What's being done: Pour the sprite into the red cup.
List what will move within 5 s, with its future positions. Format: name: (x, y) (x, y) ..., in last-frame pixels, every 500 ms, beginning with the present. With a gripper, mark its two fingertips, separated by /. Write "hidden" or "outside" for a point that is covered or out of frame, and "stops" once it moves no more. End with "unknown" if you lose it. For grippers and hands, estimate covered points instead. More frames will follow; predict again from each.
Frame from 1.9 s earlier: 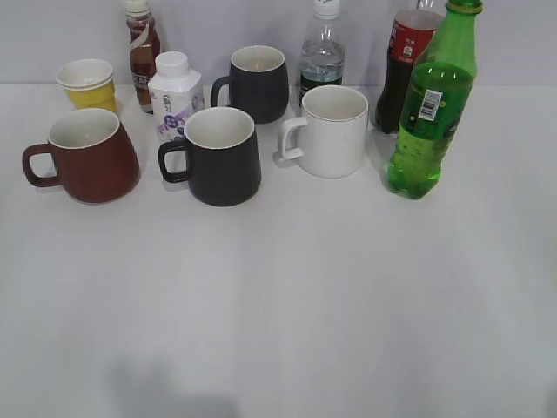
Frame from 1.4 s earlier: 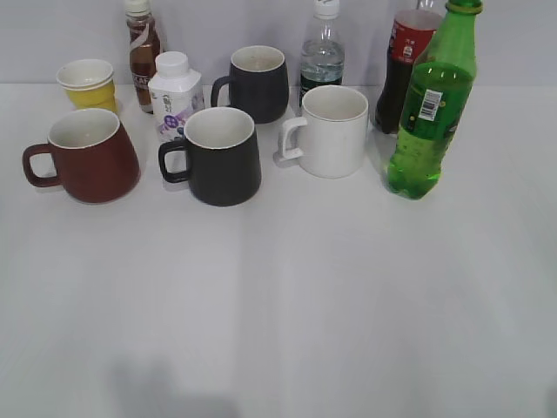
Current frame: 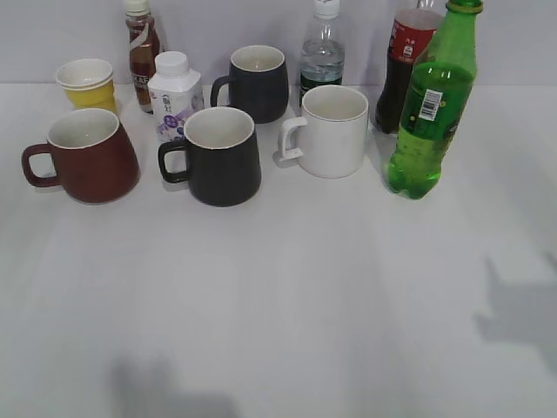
red mug: (88, 156) (88, 156) (88, 156) (88, 156) (92, 149) (85, 137) (58, 108) (51, 107) (90, 149) (146, 193) (218, 207)
green Sprite bottle: (434, 104) (434, 104) (434, 104) (434, 104) (434, 104) (434, 104) (434, 104) (434, 104) (436, 100) (436, 88) (433, 33)
robot's left gripper: outside outside outside/(18, 172) (13, 161)/(39, 161) (41, 148)/(65, 148) (52, 139)/(58, 139) (8, 95)/(15, 95) outside (51, 107)/(57, 110) (106, 144)/(113, 148) (193, 168)/(199, 172)
robot's right gripper: outside outside outside outside outside outside (468, 128)/(524, 111) (412, 148)/(466, 138) (389, 130)/(436, 124) (400, 121)/(432, 117) (416, 8)/outside

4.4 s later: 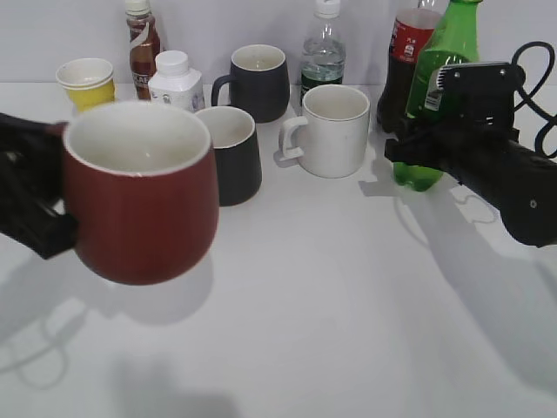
red mug: (138, 192) (209, 205) (266, 198) (280, 209) (284, 220) (281, 228) (279, 238) (285, 256) (286, 261) (286, 266) (287, 266)
green Sprite bottle: (437, 94) (433, 40) (418, 3) (375, 20) (372, 74) (374, 95) (376, 110) (376, 117) stops
robot's left gripper: (99, 138)/(106, 142) (183, 161)/(188, 165) (228, 150)/(233, 154) (244, 148)/(249, 152) (251, 159)/(256, 164) (245, 162)/(250, 167) (250, 182)/(254, 187) (257, 191)/(261, 196) (258, 195)/(262, 201) (261, 198)/(265, 204) (261, 199)/(265, 205)
robot's right gripper: (399, 122)/(431, 118) (421, 23)/(459, 11) outside (352, 68)/(372, 24) (373, 106)/(381, 62) (387, 111)/(388, 68) (386, 109)/(384, 67) (387, 108)/(382, 67) stops

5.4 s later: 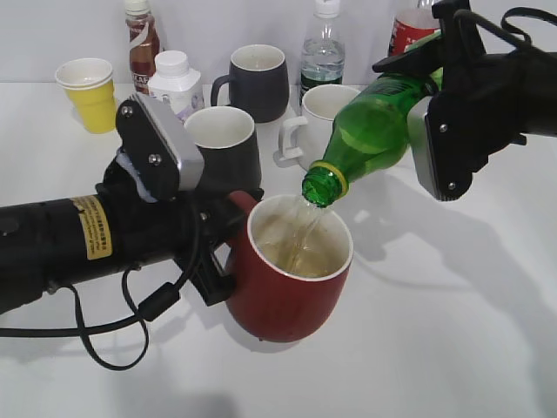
red mug: (287, 266) (287, 267) (287, 269) (282, 249) (242, 210) (138, 174) (44, 141) (69, 145) (95, 149) (91, 152) (85, 156)
green Sprite bottle: (379, 118) (379, 118) (379, 117) (378, 95) (385, 60) (406, 39) (427, 21) (438, 49) (448, 77) (447, 79) (444, 88)
robot's left gripper: (262, 199)/(265, 204) (262, 199)/(266, 204) (262, 199)/(266, 205) (263, 195)/(267, 200) (207, 144)/(212, 148) (47, 102)/(54, 104) outside (26, 146)/(33, 146) (47, 141)/(52, 142) (33, 157)/(58, 158) (19, 175)/(46, 177)
robot's right gripper: (387, 104)/(378, 65) (386, 104)/(378, 64) (386, 103)/(378, 64) (388, 95)/(384, 53) (368, 86)/(386, 45) (361, 28)/(392, 8) (398, 22)/(430, 17) (412, 73)/(444, 70) (410, 102)/(441, 98) (408, 103)/(439, 98) (404, 117)/(434, 114)

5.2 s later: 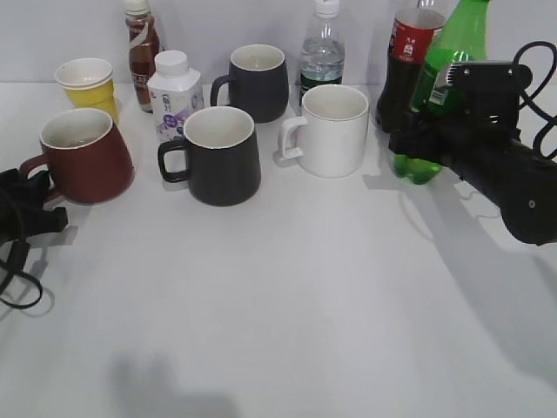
red mug: (84, 157) (86, 160) (89, 164) (88, 171) stops
robot's left gripper: (18, 179)/(45, 181) (15, 181)/(47, 183) (15, 190)/(52, 191) (1, 196)/(45, 196) (21, 176)/(54, 175) (26, 186)/(52, 187) (5, 199)/(43, 198) outside/(19, 208) outside outside outside
robot's right gripper: (402, 116)/(436, 114) (400, 134)/(445, 131) (404, 133)/(450, 130) (405, 131)/(451, 128) (402, 133)/(448, 128) (402, 133)/(448, 128) (402, 133)/(448, 127) (400, 146)/(445, 140) (399, 174)/(443, 168) (434, 190)/(484, 183) outside

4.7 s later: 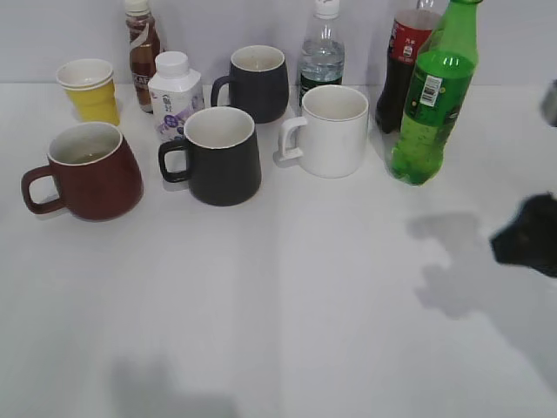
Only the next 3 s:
robot's right gripper: (489, 237)/(546, 226) outside outside stops

